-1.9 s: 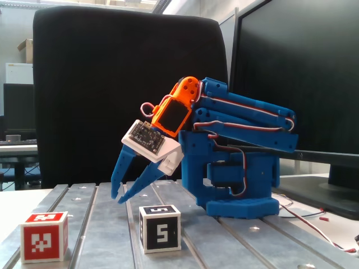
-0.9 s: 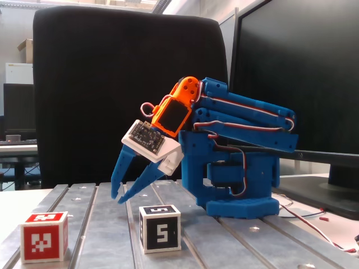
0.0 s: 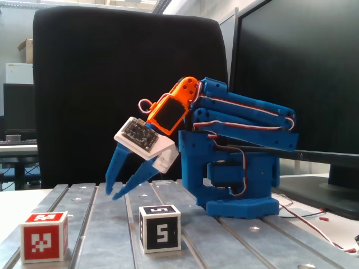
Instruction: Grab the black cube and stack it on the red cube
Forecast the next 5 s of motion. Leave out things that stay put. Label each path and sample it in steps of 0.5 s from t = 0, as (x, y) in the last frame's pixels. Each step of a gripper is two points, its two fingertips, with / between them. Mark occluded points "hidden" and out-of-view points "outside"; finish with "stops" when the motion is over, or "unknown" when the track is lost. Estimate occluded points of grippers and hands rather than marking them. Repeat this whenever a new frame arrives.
gripper: (109, 197)/(107, 196) (105, 195)/(104, 194) (102, 171)/(100, 170) (85, 163)/(83, 162) (121, 188)/(120, 188) (154, 190)/(153, 191) (166, 196)/(166, 197) (159, 198)/(166, 212) (157, 206)/(162, 223) (159, 218)/(165, 236) (164, 226)/(170, 246)

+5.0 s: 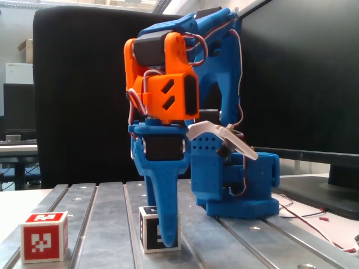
gripper: (164, 226)/(170, 246) (165, 229)/(172, 248) (166, 233)/(173, 253) (165, 233)/(173, 253) (165, 234)/(170, 245) (165, 234)/(169, 244) (165, 233)/(169, 244) (163, 230)/(167, 240) stops

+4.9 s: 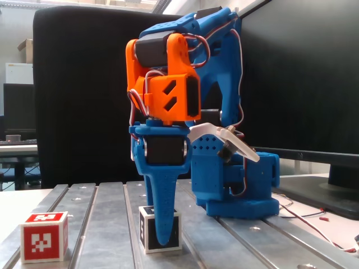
black cube: (160, 229) (137, 201) (112, 179) (81, 182) (50, 184) (39, 188) (42, 193) (44, 198) stops
gripper: (163, 229)/(166, 239) (150, 216)/(151, 224) (114, 180)/(113, 183) (79, 180)/(74, 185) (51, 191)/(42, 196) (48, 191)/(39, 196) (52, 202)/(44, 209) (54, 203)/(46, 210) (53, 202)/(45, 210) (55, 203)/(46, 211) (55, 203)/(43, 214)

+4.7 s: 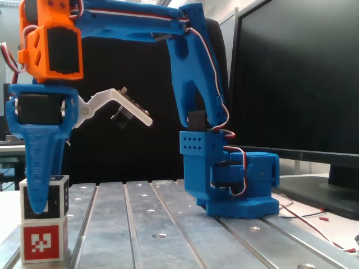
gripper: (55, 203)/(45, 212) (56, 198)/(42, 211) (39, 157)/(19, 161) (18, 142)/(11, 141) (20, 141)/(16, 141) (47, 147)/(47, 147) (90, 159)/(89, 159) (103, 165)/(103, 164) (108, 171)/(107, 170) (117, 192)/(116, 191) (122, 203)/(121, 202)

